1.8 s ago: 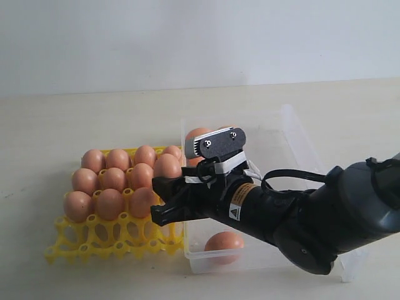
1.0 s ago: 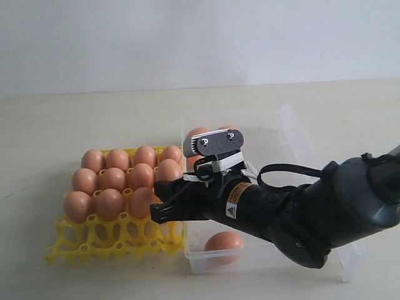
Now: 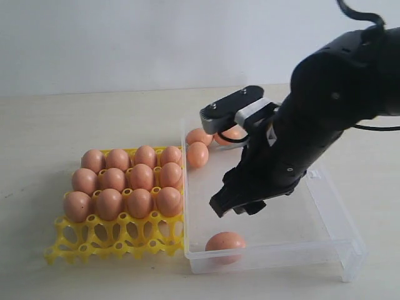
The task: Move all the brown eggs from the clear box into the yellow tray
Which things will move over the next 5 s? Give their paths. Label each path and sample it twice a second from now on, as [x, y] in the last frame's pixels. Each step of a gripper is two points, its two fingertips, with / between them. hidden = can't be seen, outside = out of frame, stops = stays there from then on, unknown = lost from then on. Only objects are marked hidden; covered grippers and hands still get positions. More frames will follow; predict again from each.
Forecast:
brown egg: [224, 247] [224, 247] [224, 247] [224, 247] [221, 247] hidden hidden [114, 134] [80, 170] [61, 197] [61, 215]
brown egg: [228, 136] [228, 136] [228, 136] [228, 136] [228, 136] [228, 137] hidden hidden [224, 147] stops
robot's right gripper: [232, 206]/[261, 185] [233, 233]/[248, 204] [224, 244]/[228, 219] [223, 248]/[226, 220] [220, 254]/[223, 226] [209, 256]/[214, 223] [205, 250]/[209, 220] [167, 108]/[193, 86] [50, 195]/[77, 174] [30, 204]/[58, 185] [36, 207]/[63, 194]

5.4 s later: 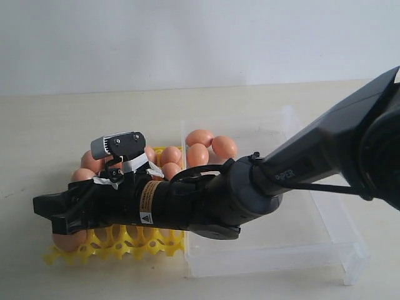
brown egg: [224, 147] [224, 147] [224, 147] [224, 147] [224, 147] [224, 147] [196, 146] [155, 150] [101, 205] [95, 214] [99, 221]
robot's right gripper: [35, 206]/[69, 191] [60, 136]/[61, 135] [241, 105]/[243, 104] [219, 131]/[239, 118] [212, 143]/[230, 130] [213, 151]/[229, 137] [205, 107]/[226, 95] [140, 161]/[168, 145] [78, 224]/[107, 205] [79, 221]/[108, 206] [81, 219]/[112, 205]

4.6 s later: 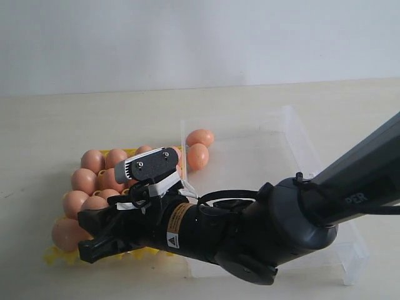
brown egg: [96, 213] [99, 223] [103, 233] stops
brown egg: [198, 156] hidden hidden [198, 156] [198, 156] [198, 156] [198, 156] [201, 158] [214, 134] [187, 155] [132, 210]
robot's right gripper: [79, 220]/[108, 205] [81, 218]/[114, 203] [105, 167]/[115, 163] [239, 123]/[240, 123] [195, 141]/[226, 145] [186, 144]/[216, 149] [187, 140]/[216, 145] [190, 151]/[219, 157] [203, 121]/[226, 122] [162, 149]/[190, 138] [112, 212]/[138, 199]

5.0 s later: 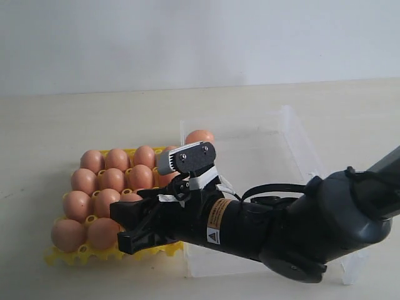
brown egg: [132, 210] [127, 212] [135, 226] stops
robot's right gripper: [112, 212]/[138, 199] [108, 213]/[134, 202] [103, 211]/[136, 198] [190, 112]/[190, 112] [229, 137]/[240, 131] [213, 146]/[213, 119] [198, 155]/[194, 128] [198, 154]/[194, 128] [193, 148]/[190, 123] [200, 152]/[198, 130] [204, 137]/[206, 113]

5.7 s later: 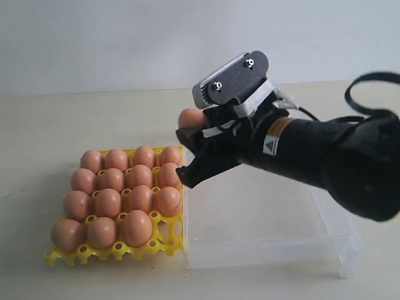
brown egg: [194, 124] [182, 150] [170, 176] [161, 200] [165, 215] [169, 229] stops
robot's right gripper: [180, 136]/[206, 117] [133, 179]/[160, 162] [140, 211]/[165, 197] [147, 206]/[172, 195] [150, 206]/[176, 197] [156, 187]/[175, 182] [297, 33]/[298, 33] [351, 35]/[352, 34] outside outside outside

